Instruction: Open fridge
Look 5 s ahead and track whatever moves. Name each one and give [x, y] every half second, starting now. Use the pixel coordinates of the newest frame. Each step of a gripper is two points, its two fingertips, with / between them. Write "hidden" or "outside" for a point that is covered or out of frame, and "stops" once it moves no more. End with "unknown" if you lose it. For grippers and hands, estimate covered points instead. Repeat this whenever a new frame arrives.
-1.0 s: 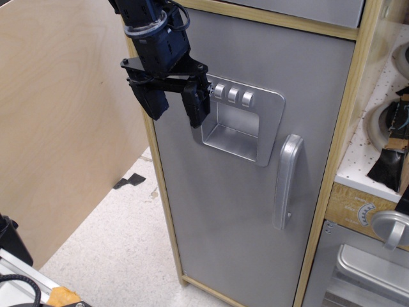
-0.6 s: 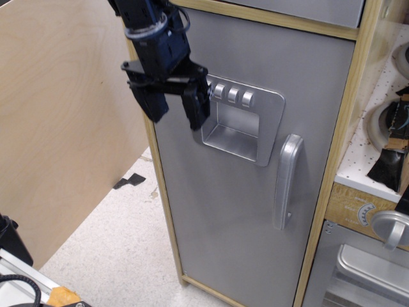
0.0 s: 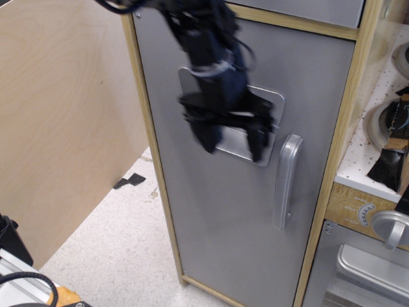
grey toy fridge door: [238, 155] [238, 155] [238, 155] [238, 155] [238, 155] [230, 164] [217, 173] stops
black robot gripper: [211, 153]/[256, 162] [249, 174]/[296, 185] [258, 175]/[301, 188] [267, 172]/[296, 181] [273, 170]/[293, 177] [249, 194]/[270, 200] [230, 231]/[266, 239] [277, 242]/[335, 261] [345, 230]/[404, 258] [331, 194]/[379, 224] [289, 173]/[331, 196]

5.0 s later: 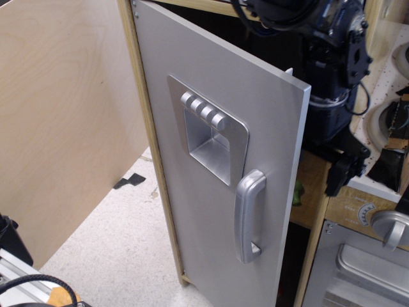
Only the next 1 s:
grey toy fridge door: [219, 172] [200, 180] [181, 185]
black robot gripper: [289, 173]/[331, 196] [259, 182]/[304, 208] [217, 192]/[267, 217]

